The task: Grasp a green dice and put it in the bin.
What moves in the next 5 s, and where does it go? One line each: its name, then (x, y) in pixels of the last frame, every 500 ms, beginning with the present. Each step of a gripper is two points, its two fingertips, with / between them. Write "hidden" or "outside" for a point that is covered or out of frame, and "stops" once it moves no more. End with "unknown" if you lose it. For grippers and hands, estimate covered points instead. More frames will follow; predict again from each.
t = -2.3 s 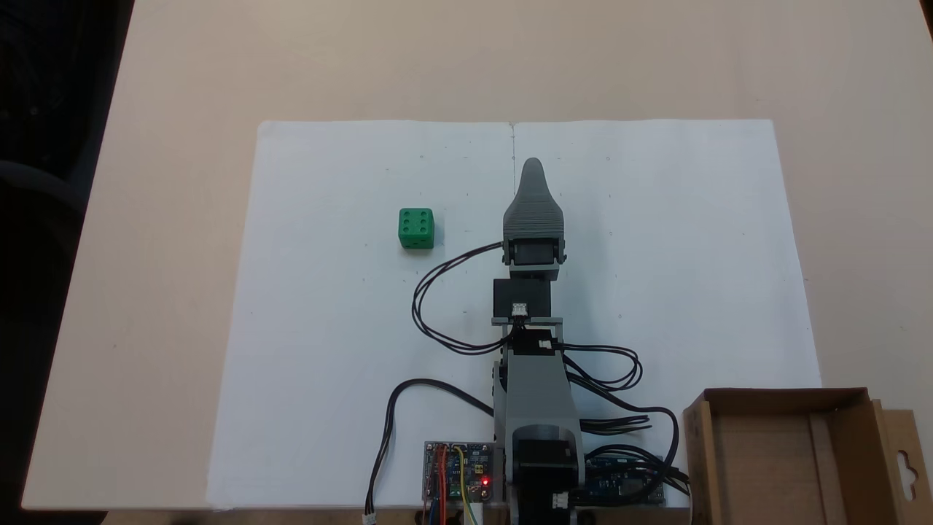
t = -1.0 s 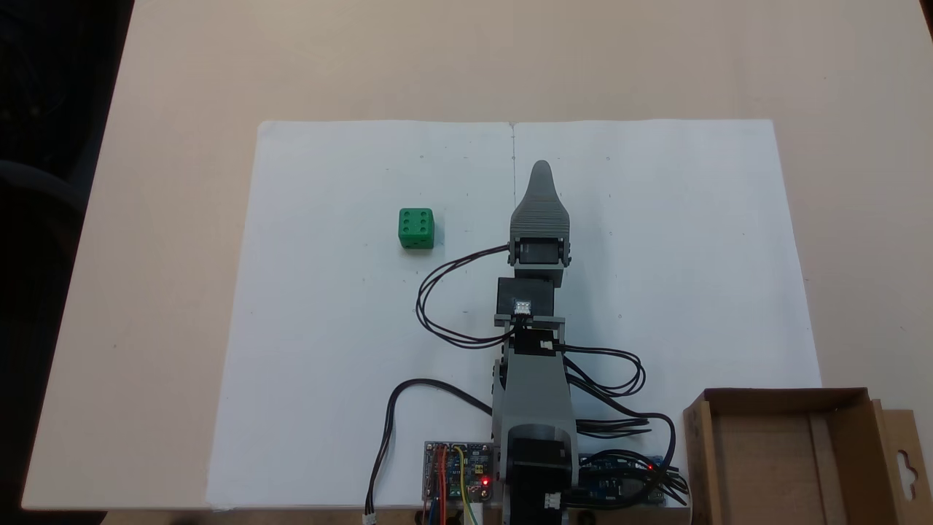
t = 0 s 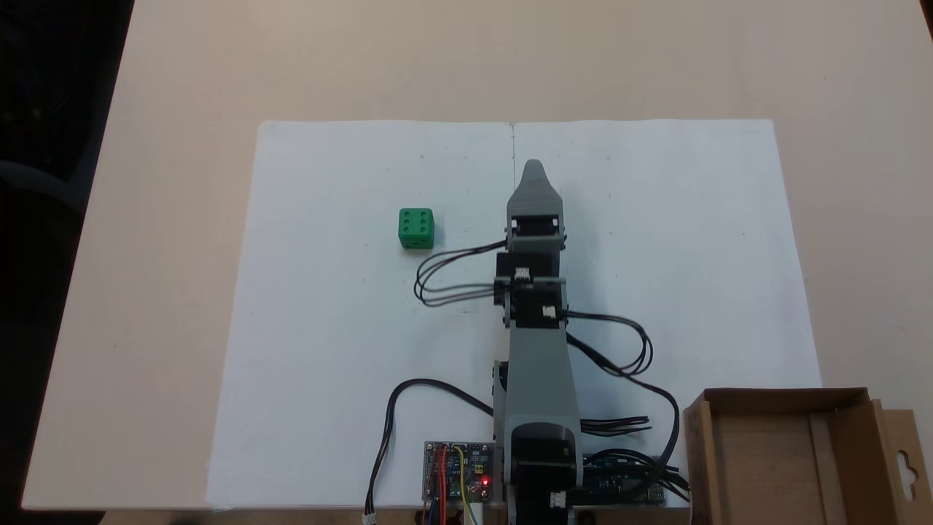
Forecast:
gripper: (529, 162)/(527, 200) (516, 154)/(512, 201) (481, 212)/(473, 256) (451, 197)/(445, 242) (431, 213)/(429, 257) (426, 203)/(423, 247) (426, 205)/(422, 247) (420, 208)/(416, 250) (421, 211)/(415, 252) (421, 219)/(417, 255) (421, 229)/(417, 256)

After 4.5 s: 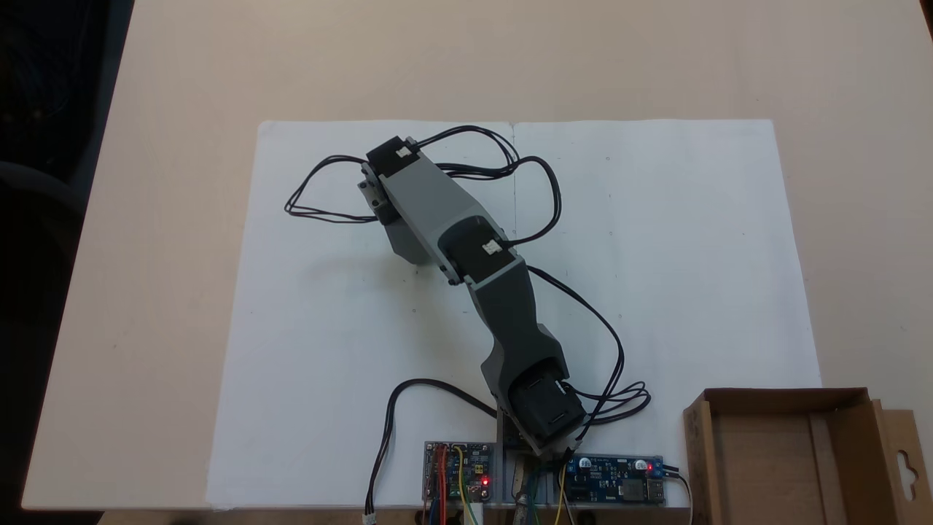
gripper: (421, 219)/(417, 255) (421, 229)/(417, 256) (422, 232)/(419, 252) (516, 158)/(503, 177) (702, 169)/(680, 186) (827, 297)/(797, 308) (845, 408)/(811, 413) (832, 454)/(800, 457) (863, 460)/(803, 465) (893, 313)/(833, 336) (747, 118)/(711, 163)

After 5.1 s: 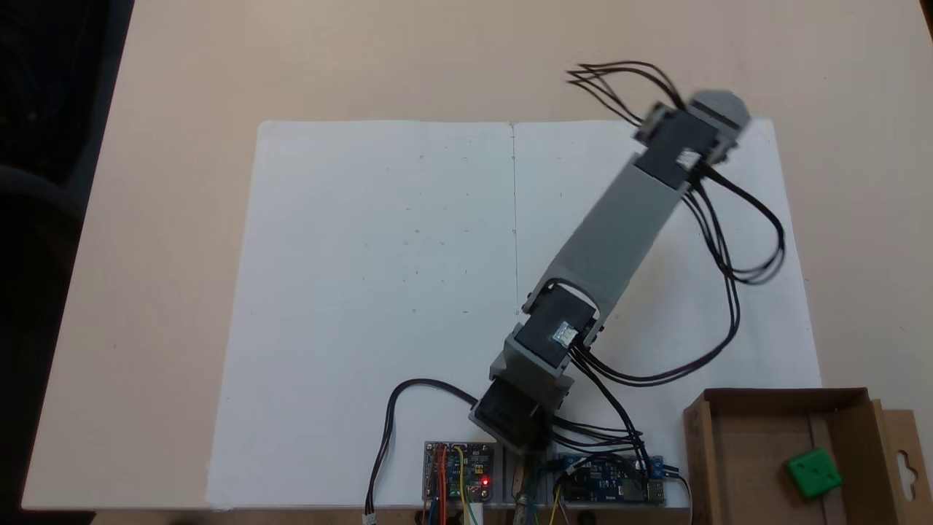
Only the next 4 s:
gripper: (709, 92)/(678, 141) (588, 50)/(574, 110) (533, 78)/(527, 135) (529, 118)/(523, 167) (526, 170)/(521, 210) (528, 177)/(523, 208) (534, 171)/(527, 183) stops

